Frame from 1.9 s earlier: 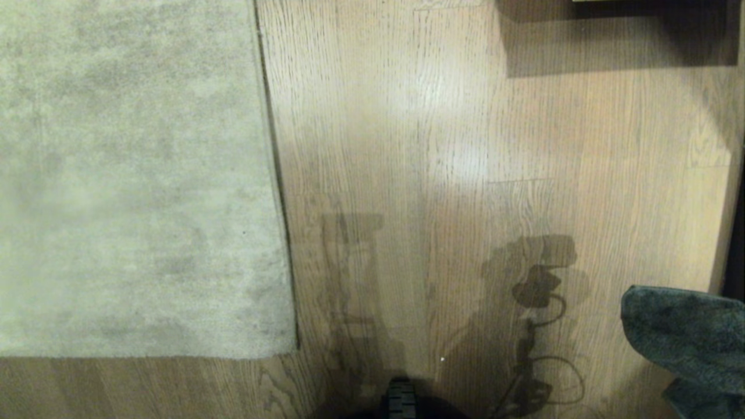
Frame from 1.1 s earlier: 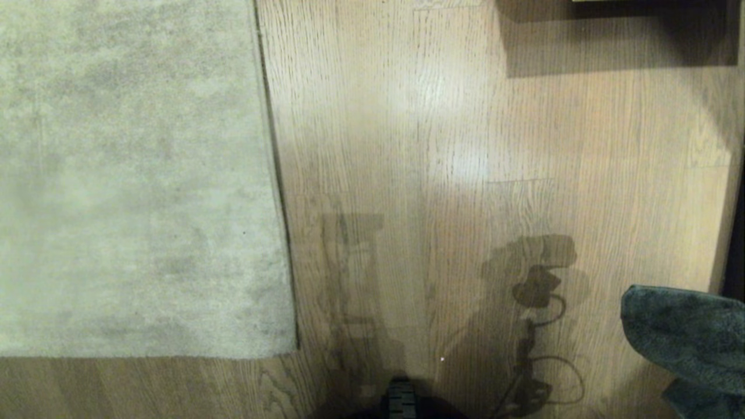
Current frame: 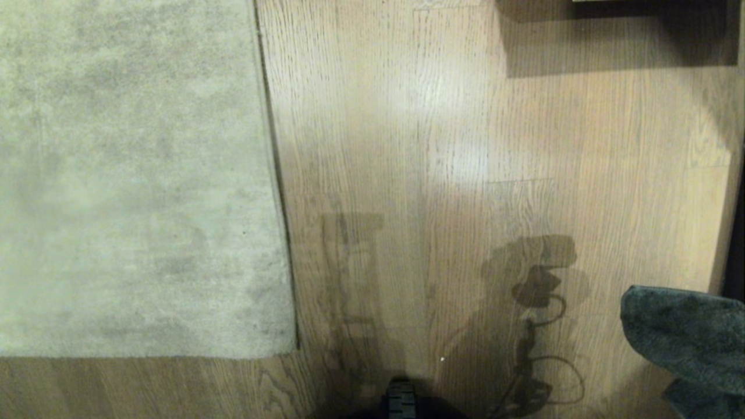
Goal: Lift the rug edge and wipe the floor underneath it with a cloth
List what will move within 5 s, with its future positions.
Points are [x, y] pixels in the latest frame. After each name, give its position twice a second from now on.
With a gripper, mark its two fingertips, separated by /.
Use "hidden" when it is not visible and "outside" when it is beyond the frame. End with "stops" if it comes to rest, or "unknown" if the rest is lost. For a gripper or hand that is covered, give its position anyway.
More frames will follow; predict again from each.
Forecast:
robot's left gripper: outside outside outside outside outside outside [152, 384]/[154, 384] [213, 350]/[214, 351] [257, 320]/[283, 328] [245, 309]/[292, 323] [246, 302]/[297, 315]

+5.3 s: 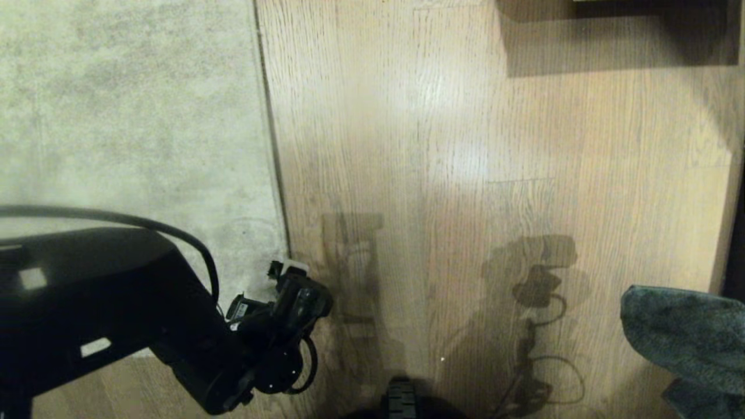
robot's left gripper: [249, 296]/[299, 309] [249, 291]/[298, 302] [252, 277]/[300, 287] [233, 288]/[283, 298] [194, 321]/[249, 334] [161, 342]/[221, 357] [157, 342]/[218, 357] [184, 334]/[246, 344] [223, 312]/[281, 320] [243, 306]/[296, 312] [248, 300]/[298, 306]

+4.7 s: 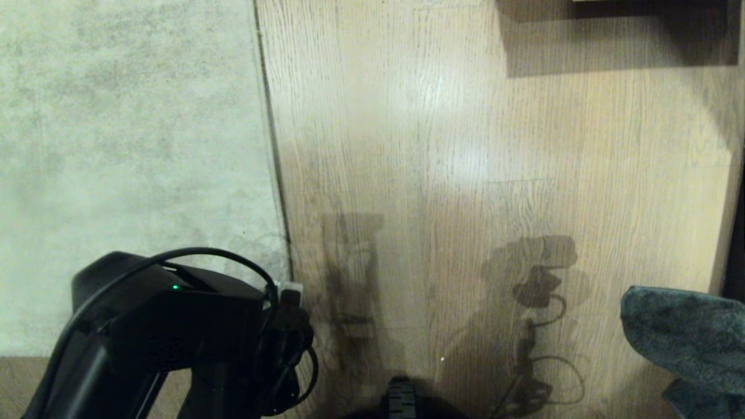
robot's left gripper: [244, 304]/[295, 310] [249, 299]/[298, 304] [254, 296]/[302, 301] [248, 298]/[297, 302] [224, 312]/[274, 318] [207, 318]/[260, 324] [190, 323]/[247, 329] [179, 321]/[238, 327] [173, 311]/[234, 315] [181, 289]/[241, 290] [182, 259]/[242, 261]

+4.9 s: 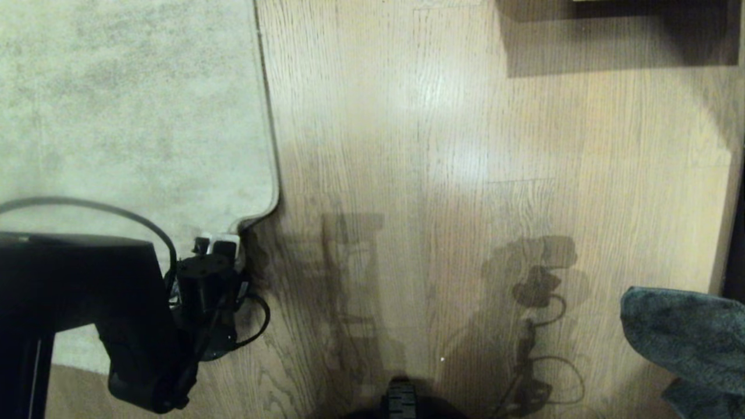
robot's left gripper: [183, 261]/[242, 263] [178, 247]/[240, 248] [178, 231]/[241, 233] [187, 216]/[249, 218] [193, 217]/[254, 220] [188, 237]/[250, 245] [184, 263]/[247, 276] [185, 294]/[248, 306] [173, 341]/[235, 356] [181, 349]/[226, 359] [203, 355]/[208, 356]

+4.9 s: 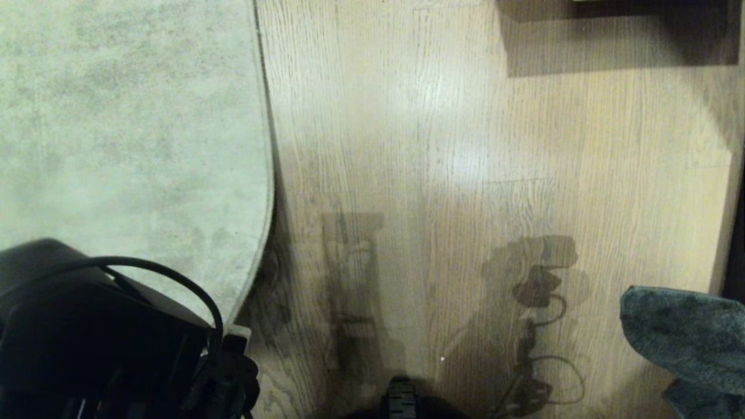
light grey rug: [130, 179] [130, 174] [129, 170] [129, 166] [127, 164] stops
robot's left gripper: [203, 355]/[208, 356] [202, 348]/[208, 349] [194, 327]/[200, 328] [161, 293]/[167, 294] [146, 273]/[153, 275] [109, 245]/[116, 246] [104, 243]/[111, 245] [117, 252]/[123, 253] [103, 240]/[109, 242] [107, 243]/[112, 245] [107, 249]/[112, 250]

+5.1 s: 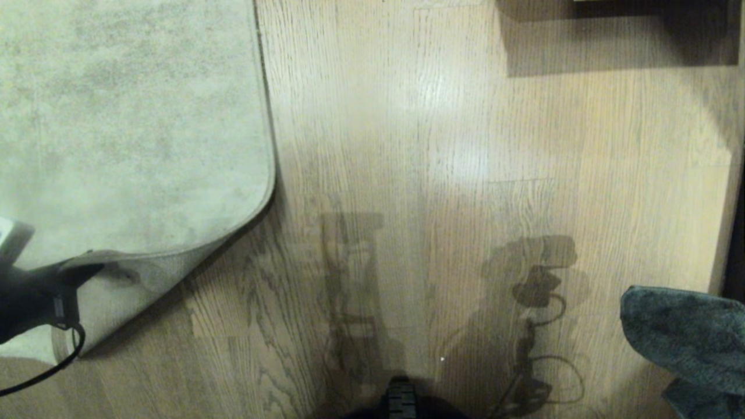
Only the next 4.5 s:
light grey rug: [123, 159] [133, 164] [145, 168] [156, 170] [161, 170] [158, 171] stops
robot's left gripper: [107, 249]/[112, 251] [105, 254]/[110, 255] [103, 256]/[109, 257] [101, 255]/[107, 257] [102, 255]/[108, 257] [87, 262]/[93, 264] [82, 283]/[88, 285] [78, 287]/[84, 288] [77, 271]/[83, 272] [87, 251]/[93, 253]

